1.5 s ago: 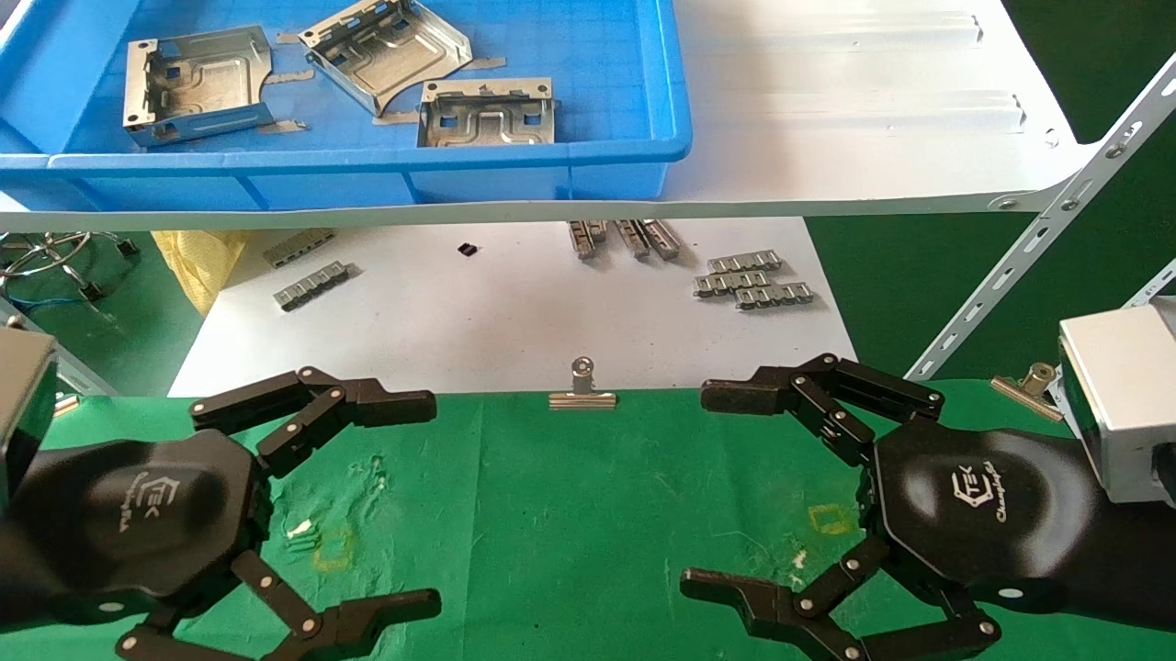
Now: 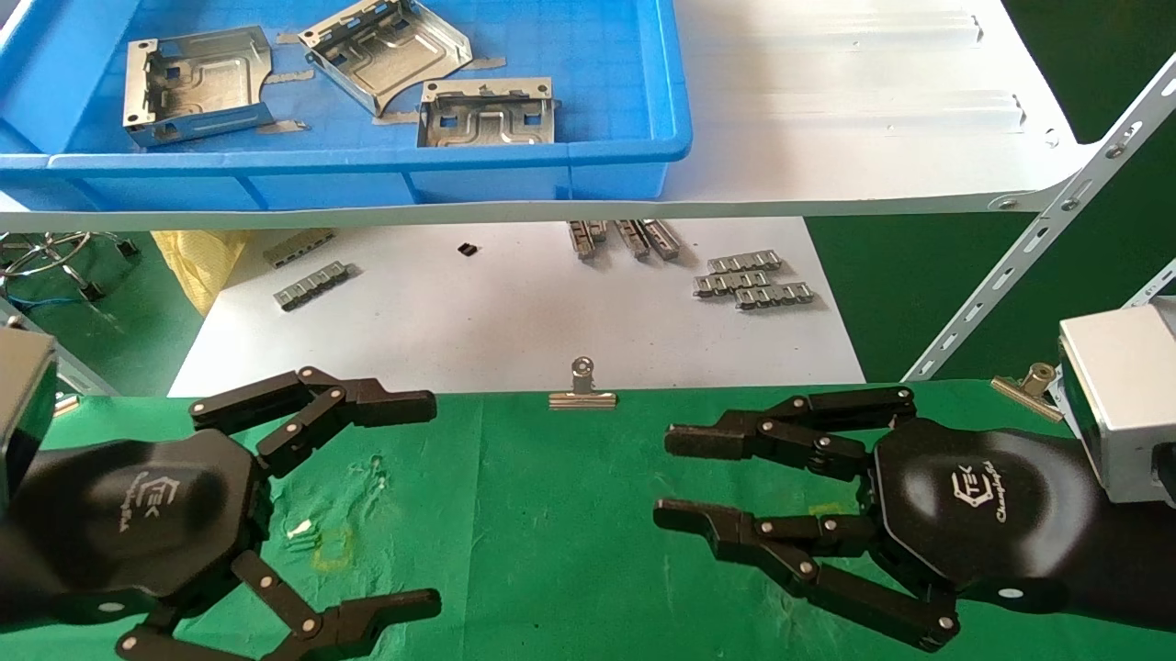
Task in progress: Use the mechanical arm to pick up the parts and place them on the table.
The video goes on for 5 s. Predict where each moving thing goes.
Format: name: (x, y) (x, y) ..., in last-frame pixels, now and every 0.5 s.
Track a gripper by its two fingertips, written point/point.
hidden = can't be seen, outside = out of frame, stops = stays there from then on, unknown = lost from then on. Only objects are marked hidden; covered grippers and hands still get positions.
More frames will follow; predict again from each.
stamped metal bracket: (386, 51) (386, 51) (386, 51) (386, 51) (387, 51) (389, 50) (397, 34) (396, 42) (365, 244) (334, 446) (321, 543)
robot's left gripper: (416, 592)/(414, 429) (444, 316)/(416, 194) (459, 11)/outside (407, 29)/outside (385, 39)/outside (369, 30)/(334, 6) (357, 2)/outside outside (381, 126)/(377, 108) (324, 421)/(324, 407) (324, 492)/(325, 480)
robot's right gripper: (663, 524)/(671, 437) (659, 490)/(662, 466) (659, 482)/(660, 473) (659, 482)/(660, 473) (659, 482)/(660, 473) (659, 482)/(660, 473) (659, 483)/(660, 473) (659, 497)/(663, 460) (666, 536)/(675, 429) (683, 574)/(694, 404) (689, 585)/(701, 398)

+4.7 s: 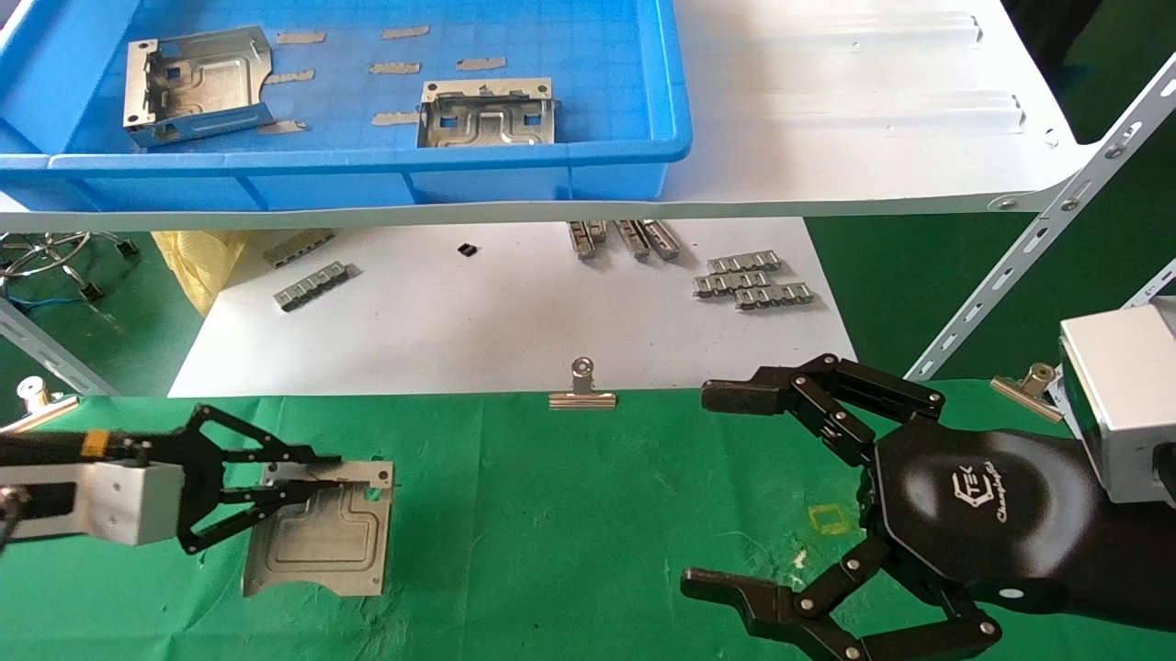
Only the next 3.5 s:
stamped metal bracket: (322, 527) (326, 543) (340, 542) stops
robot's left gripper: (321, 464)/(321, 452) (327, 497)/(328, 484) (318, 487)/(315, 454) (310, 487)/(298, 421) (340, 483)/(323, 396) (372, 480)/(354, 381) (396, 505)/(383, 387) (414, 586)/(411, 428)

